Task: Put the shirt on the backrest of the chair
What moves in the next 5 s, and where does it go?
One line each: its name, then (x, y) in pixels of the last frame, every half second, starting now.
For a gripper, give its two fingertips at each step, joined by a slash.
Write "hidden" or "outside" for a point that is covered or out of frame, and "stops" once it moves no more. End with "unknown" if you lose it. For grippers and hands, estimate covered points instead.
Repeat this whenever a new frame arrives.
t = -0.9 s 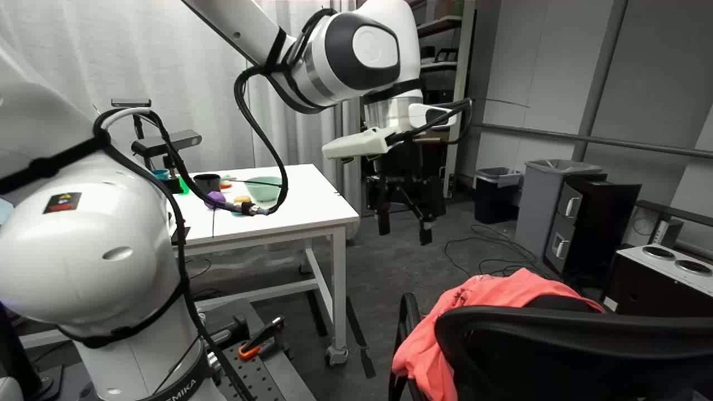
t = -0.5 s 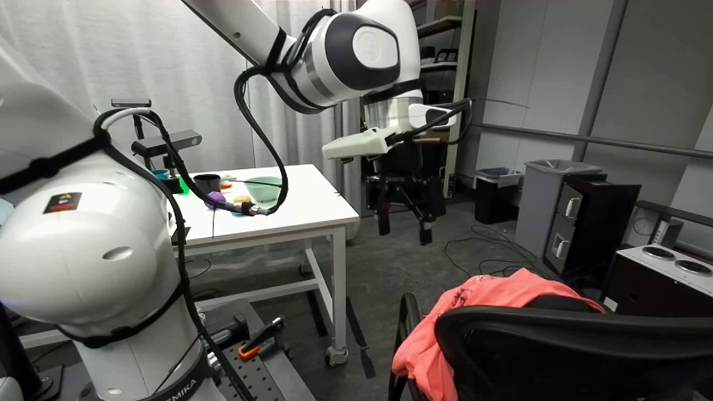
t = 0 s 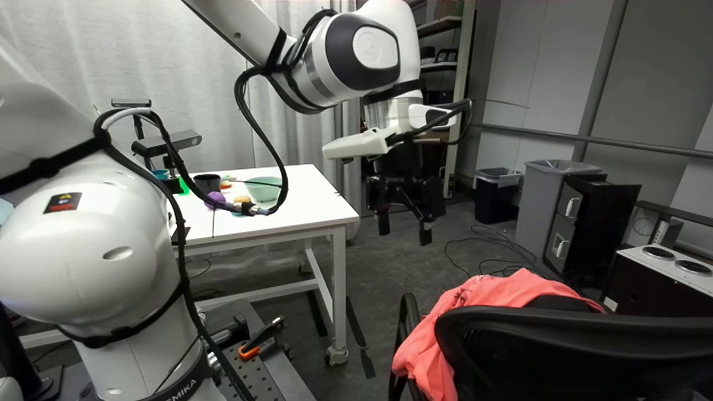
coral pink shirt: (477, 319) (477, 319) (477, 319) (477, 319) (477, 319) (477, 319) (477, 319) (483, 315) (493, 308) (526, 296) (575, 281)
gripper: (426, 242)/(388, 234) (447, 238)/(408, 230) (462, 250)/(426, 240) (472, 273)/(440, 259) (499, 290)/(467, 274) (502, 295)/(474, 281) (495, 296)/(485, 290) (488, 296)/(485, 294) (503, 281)/(499, 279) (546, 249)/(542, 247) (602, 225)/(597, 223)

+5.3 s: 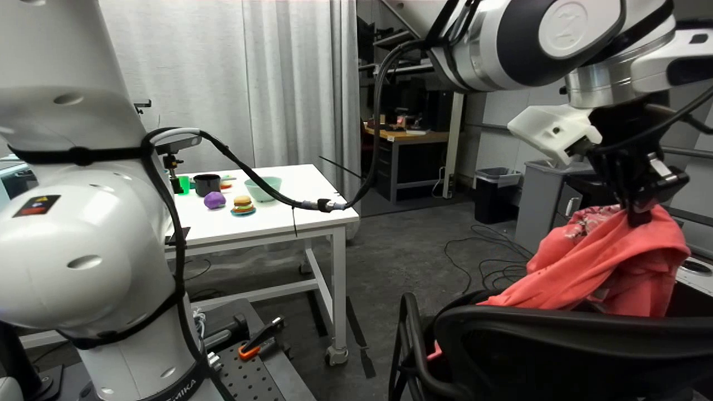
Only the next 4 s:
coral pink shirt: (602, 273) (626, 286) (628, 314) (624, 333) (620, 338) (626, 334) stops
gripper: (638, 222)/(633, 219) (700, 254)/(694, 250) (707, 349)/(701, 342) outside/(677, 400) outside outside/(695, 385) outside outside outside

